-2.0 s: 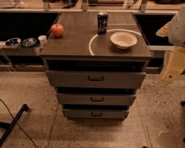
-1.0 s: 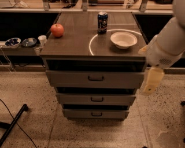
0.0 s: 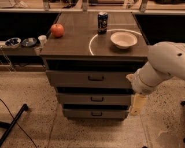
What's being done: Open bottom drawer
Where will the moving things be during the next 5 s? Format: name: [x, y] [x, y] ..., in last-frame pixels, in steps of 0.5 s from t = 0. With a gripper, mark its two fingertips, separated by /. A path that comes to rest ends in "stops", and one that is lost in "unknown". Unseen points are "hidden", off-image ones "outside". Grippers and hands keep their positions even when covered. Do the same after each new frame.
robot gripper with yellow fingers: [126, 77]/[133, 114] [125, 91]/[129, 126] [121, 98]/[123, 130] [117, 98]/[118, 129] [112, 99]/[113, 130] [108, 100]/[108, 131] [104, 102]/[105, 133] [103, 104]/[103, 133] [102, 108]/[103, 135] [103, 108]/[104, 134] [104, 108]/[105, 133]

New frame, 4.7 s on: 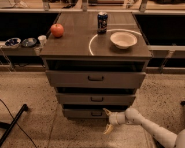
robot gripper with yellow fingers: [103, 109]/[104, 134] [105, 108]/[106, 133] [106, 108]/[108, 132] [107, 107]/[109, 131] [108, 107]/[110, 130] [109, 106]/[110, 128] [110, 106]/[110, 126] [109, 106]/[109, 124] [108, 107]/[109, 122] [108, 108]/[108, 122] [107, 109]/[108, 123]

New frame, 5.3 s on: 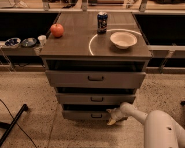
gray drawer with black handle: [95, 113] [95, 115] [95, 118] [95, 120] [95, 122] [95, 122] [95, 122] [95, 122] [95, 122] [95, 123] [95, 126]
robot gripper with yellow fingers: [106, 110]/[107, 124] [106, 114]/[107, 128] [105, 119]/[107, 133] [106, 123]/[108, 138] [105, 126]/[108, 140] [106, 122]/[108, 132] [106, 116]/[107, 122] [108, 119]/[109, 121] [110, 123]/[111, 125] [112, 127]/[112, 129] [114, 132]/[114, 134]

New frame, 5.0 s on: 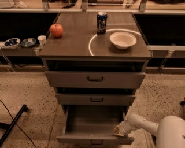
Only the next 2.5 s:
robot gripper with yellow fingers: [114, 132]/[114, 134] [113, 134]/[114, 136] [112, 133]/[113, 135] [111, 132]/[112, 136] [110, 131]/[112, 138] [109, 127]/[112, 141]

